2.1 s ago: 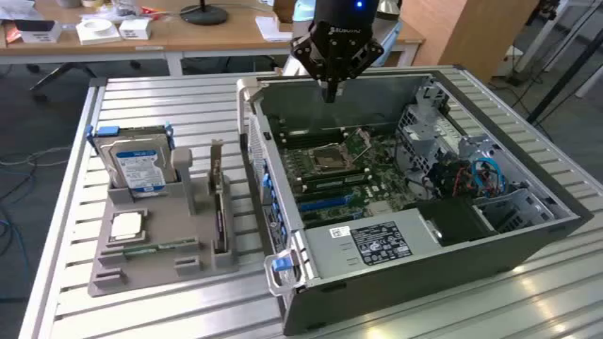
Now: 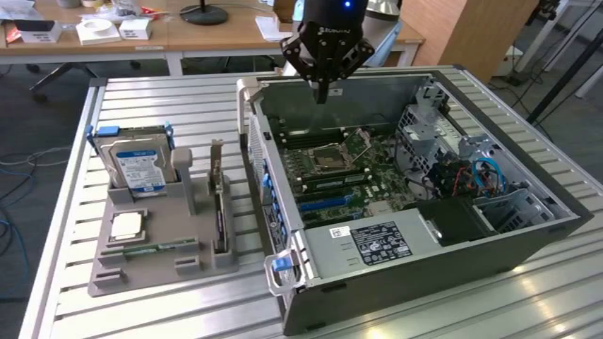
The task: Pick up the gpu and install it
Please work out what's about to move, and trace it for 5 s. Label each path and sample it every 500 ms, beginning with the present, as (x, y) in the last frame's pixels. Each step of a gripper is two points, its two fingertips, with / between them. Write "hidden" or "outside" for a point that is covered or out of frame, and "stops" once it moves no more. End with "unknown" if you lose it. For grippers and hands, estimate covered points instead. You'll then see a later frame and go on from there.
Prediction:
gripper: (318, 101)/(318, 101) (310, 101)/(310, 101) (302, 102)/(302, 102) (295, 103)/(295, 103) (288, 104)/(288, 104) (279, 104)/(279, 105) (269, 106)/(269, 106) (258, 107)/(258, 107) (247, 108)/(247, 108) (237, 109)/(237, 109) (227, 110)/(227, 110)

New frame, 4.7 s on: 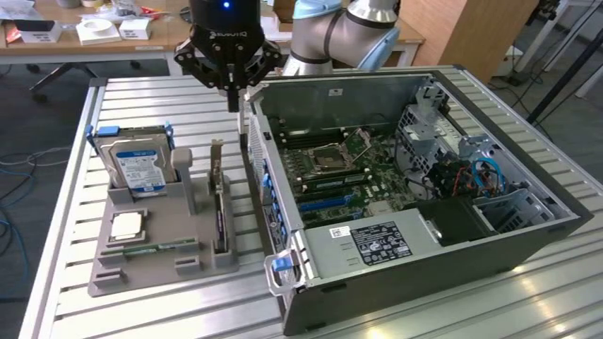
gripper: (233, 109)/(233, 109) (224, 110)/(223, 110) (218, 111)/(217, 111) (213, 111)/(213, 111) (213, 111)/(213, 111) (213, 112)/(212, 112) (212, 116)/(212, 116) (211, 120)/(211, 120) (210, 125)/(210, 125) (209, 130)/(209, 130) (208, 135)/(208, 135)

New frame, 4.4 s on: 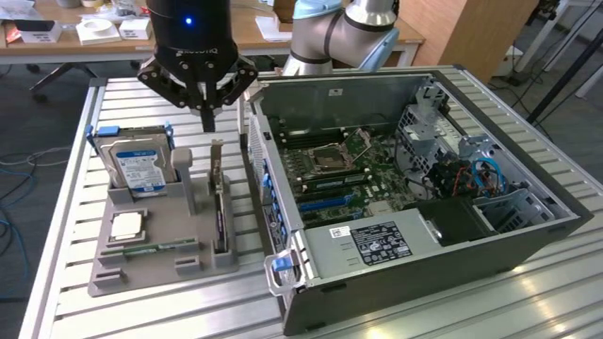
gripper: (209, 129)/(209, 129) (208, 134)/(208, 134) (207, 139)/(207, 139) (207, 141)/(207, 141) (207, 141)/(207, 141) (207, 141)/(207, 141) (209, 141)/(204, 141) (217, 140)/(196, 142) (219, 140)/(193, 142) (220, 145)/(194, 147) (220, 150)/(195, 152)

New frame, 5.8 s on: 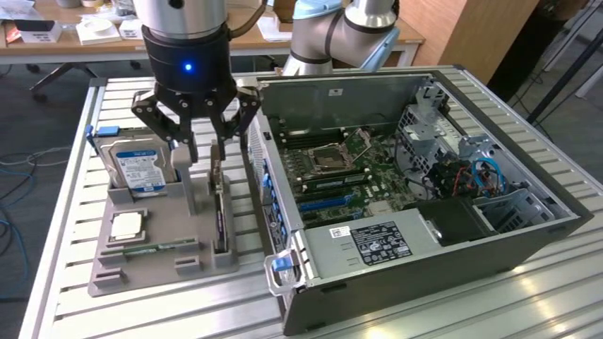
gripper: (221, 157)/(196, 159) (222, 161)/(197, 163) (222, 165)/(198, 167) (222, 169)/(199, 171) (223, 173)/(199, 175) (223, 177)/(200, 179) (224, 181)/(201, 183) (224, 182)/(201, 184) (225, 182)/(202, 184) (225, 184)/(202, 186) (225, 188)/(203, 190)

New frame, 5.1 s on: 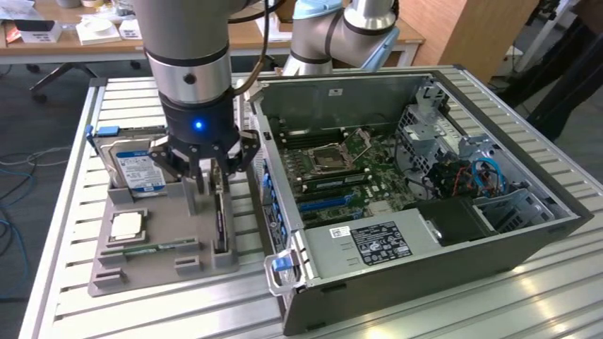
gripper: (225, 188)/(203, 190) (226, 191)/(204, 193) (226, 192)/(204, 194) (226, 192)/(205, 194) (228, 192)/(206, 194) (228, 192)/(207, 195) (228, 195)/(207, 198) (229, 197)/(207, 200) stops

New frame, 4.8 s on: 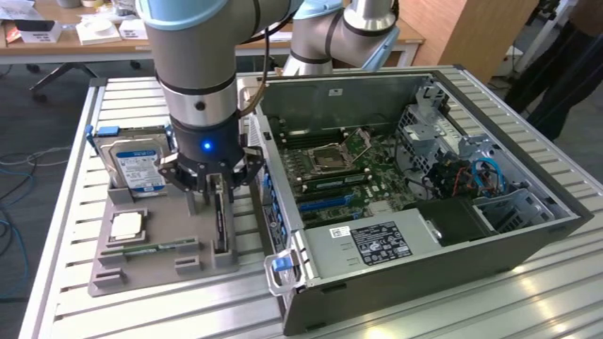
gripper: (230, 200)/(209, 202) (230, 202)/(210, 204) (231, 205)/(210, 207) (231, 207)/(210, 209) (231, 209)/(211, 212) stops

